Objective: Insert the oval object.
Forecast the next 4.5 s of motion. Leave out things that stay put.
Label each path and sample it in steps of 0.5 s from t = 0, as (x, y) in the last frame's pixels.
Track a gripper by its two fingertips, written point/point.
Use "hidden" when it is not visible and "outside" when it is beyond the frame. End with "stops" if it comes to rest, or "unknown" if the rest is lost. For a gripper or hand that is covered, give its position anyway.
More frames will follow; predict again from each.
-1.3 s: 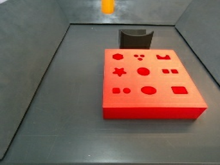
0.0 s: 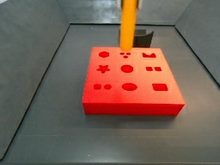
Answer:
orange oval peg: (129, 17) (134, 36) (132, 48) (134, 51) (136, 55) (135, 60) (134, 65) (132, 72) hidden hidden
robot gripper: (120, 9)/(139, 10) (125, 30)/(143, 33) (125, 40)/(140, 46) (130, 45)/(140, 51) (135, 49)/(140, 55) (135, 54)/(138, 61) (134, 60)/(136, 68) (133, 67)/(134, 76) (131, 76)/(132, 84) (131, 83)/(132, 91)

